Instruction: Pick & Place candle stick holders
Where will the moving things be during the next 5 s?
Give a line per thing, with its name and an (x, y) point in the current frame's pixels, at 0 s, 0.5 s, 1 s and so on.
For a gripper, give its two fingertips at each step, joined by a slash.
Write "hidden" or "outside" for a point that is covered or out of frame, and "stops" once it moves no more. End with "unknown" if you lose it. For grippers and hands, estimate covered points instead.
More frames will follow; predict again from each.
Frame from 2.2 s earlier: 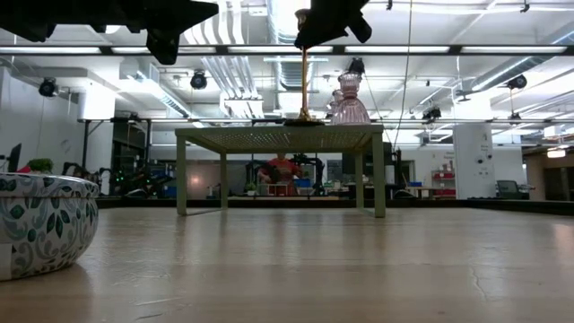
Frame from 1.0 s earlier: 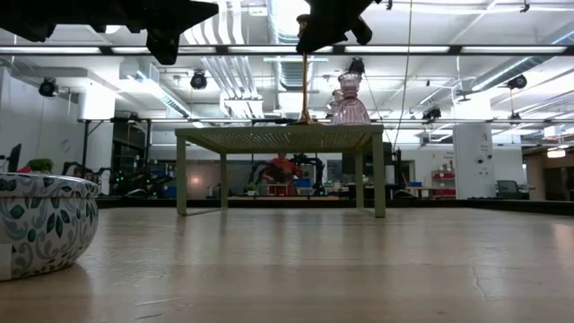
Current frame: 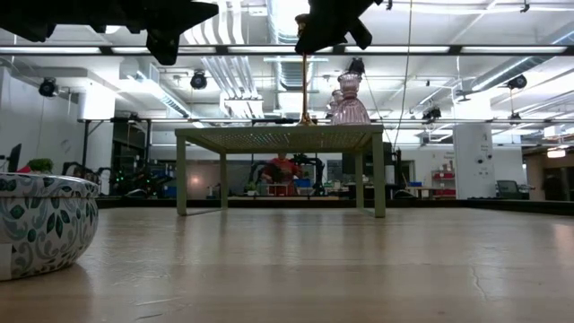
robot's left gripper: (218, 7)/outside (218, 7)/outside (218, 7)/outside (218, 7)/outside (218, 7)/outside (218, 7)/outside (218, 8)/outside (218, 10)/outside (217, 14)/outside (209, 32)/(203, 13) (187, 6)/outside
robot's right gripper: (297, 52)/(299, 54) (297, 51)/(299, 52) (297, 50)/(299, 51) (298, 46)/(300, 48) (303, 47)/(305, 49) (300, 51)/(302, 53) (298, 52)/(303, 55) (300, 53)/(312, 61) (314, 40)/(326, 51) (330, 7)/(334, 29) (363, 64)/(364, 83)

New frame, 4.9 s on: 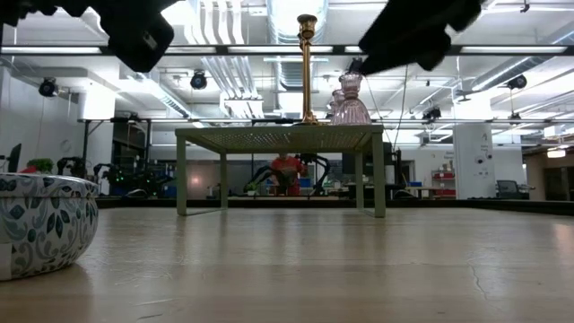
green leaf-patterned candle tin: (27, 226) (27, 226) (27, 226) (32, 226) (37, 225) (56, 202) (75, 180) (161, 110) (231, 78) (252, 99) (256, 122)
robot's left gripper: outside (137, 116)/(26, 39) (89, 175)/outside (83, 212)/outside (93, 208)/outside (89, 210)/outside (119, 184)/(26, 177) (181, 118)/(151, 97) (236, 78)/(245, 59) (245, 101)/(263, 91) (249, 123)/(267, 117)
robot's right gripper: (362, 50)/(362, 70) (366, 76)/(367, 94) (365, 76)/(366, 94) (363, 77)/(365, 94) (365, 82)/(367, 98) stops

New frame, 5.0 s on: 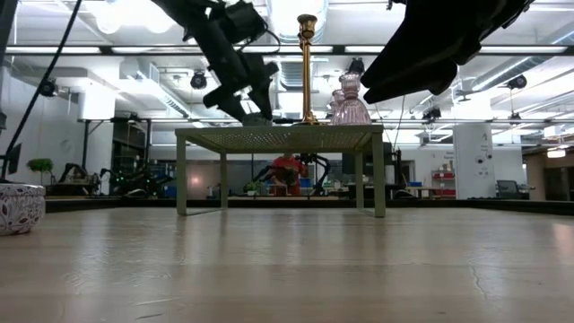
purple and white candle tin: (11, 209) (11, 209) (11, 209) (11, 209) (11, 209) (11, 209) (11, 209) (11, 209) (11, 209) (13, 208) (34, 171)
robot's left gripper: (249, 123)/(267, 117) (251, 133)/(269, 128) (252, 134)/(270, 129) (250, 131)/(271, 125) (216, 97)/(227, 89) (148, 70)/(125, 47) (77, 125)/(26, 112) (47, 169)/outside (27, 200)/outside (17, 207)/outside (35, 186)/outside

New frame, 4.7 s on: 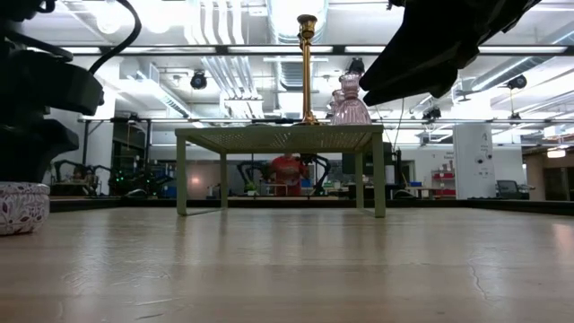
purple and white candle tin: (14, 208) (47, 146) (181, 41) (228, 83) (257, 114) (258, 122) stops
robot's left gripper: (19, 207)/outside (68, 156)/(20, 139) (187, 62)/(174, 36) (238, 86)/(247, 75) (249, 121)/(263, 116) (248, 131)/(265, 125) (248, 131)/(264, 125) (245, 128)/(262, 122) (230, 90)/(242, 77) (251, 16)/outside outside
robot's right gripper: (362, 88)/(366, 102) (362, 88)/(366, 102) (362, 89)/(365, 102) (362, 89)/(366, 102) (364, 90)/(367, 103) (363, 89)/(366, 102) (363, 89)/(366, 102) (363, 89)/(366, 102) (380, 84)/(377, 101) (564, 19)/(507, 66) outside

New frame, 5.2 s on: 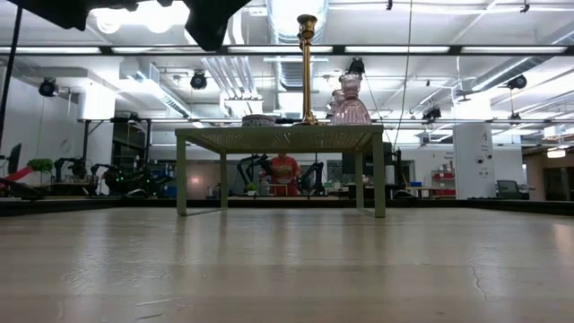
pink patterned candle tin: hidden hidden hidden hidden hidden hidden (426, 107) (349, 143) (312, 186) (295, 206) (287, 214)
robot's left gripper: outside outside outside outside outside outside (257, 23)/outside (253, 25)/outside (239, 14)/outside (239, 16)/outside (245, 38)/outside
robot's right gripper: outside outside outside outside outside outside/(530, 206) (415, 116)/(394, 141) (326, 141)/(327, 161) (294, 211)/(301, 211) (277, 200)/(285, 205) (356, 118)/(342, 148)

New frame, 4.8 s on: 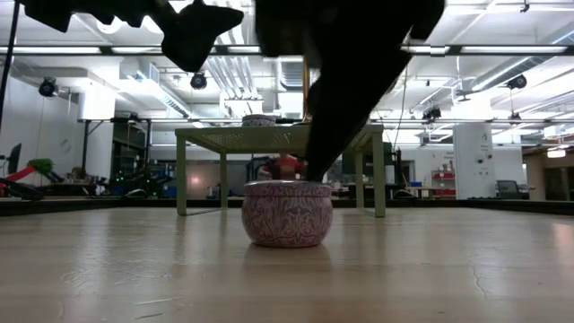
robot's left gripper: (239, 16)/outside (254, 35)/outside (257, 46)/outside (259, 47)/outside (259, 47)/outside (259, 50)/outside (259, 50)/outside (267, 66)/(246, 9) (292, 119)/(277, 77) (292, 141)/(279, 115) (293, 172)/(281, 157)
robot's right gripper: (317, 167)/(313, 180) (431, 107)/(406, 128) (451, 126)/(450, 126) (438, 63)/(438, 63) (466, 29)/(466, 29) (491, 31)/(491, 31) (500, 47)/(499, 47) stops

